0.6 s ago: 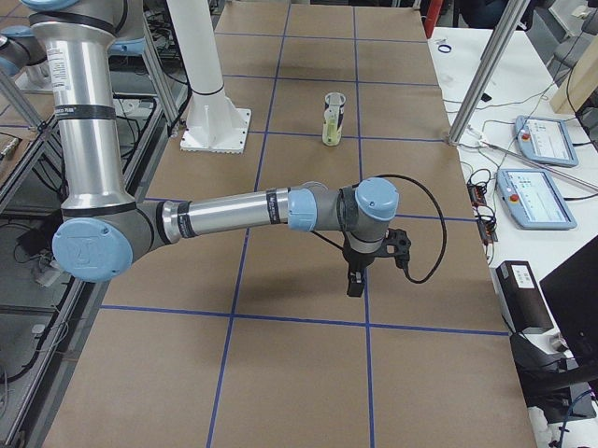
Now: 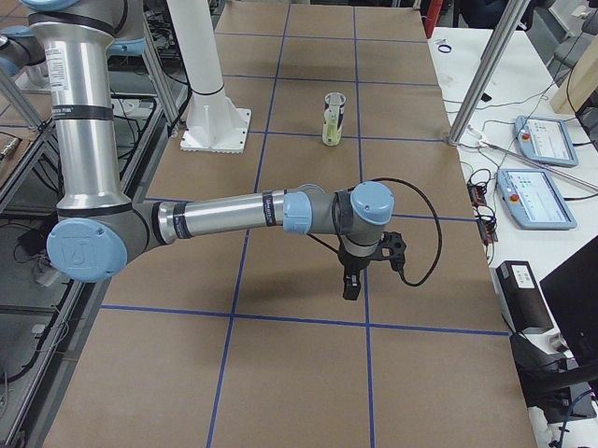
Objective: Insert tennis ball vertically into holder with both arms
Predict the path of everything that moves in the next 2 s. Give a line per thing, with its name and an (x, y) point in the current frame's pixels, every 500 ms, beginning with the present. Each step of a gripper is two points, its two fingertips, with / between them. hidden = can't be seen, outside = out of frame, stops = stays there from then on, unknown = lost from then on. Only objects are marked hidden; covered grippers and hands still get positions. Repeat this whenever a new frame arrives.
robot's right gripper: (345, 265)/(347, 296) (344, 267)/(346, 298) (343, 271)/(343, 302) (341, 272)/(342, 303) (336, 277)/(336, 308)

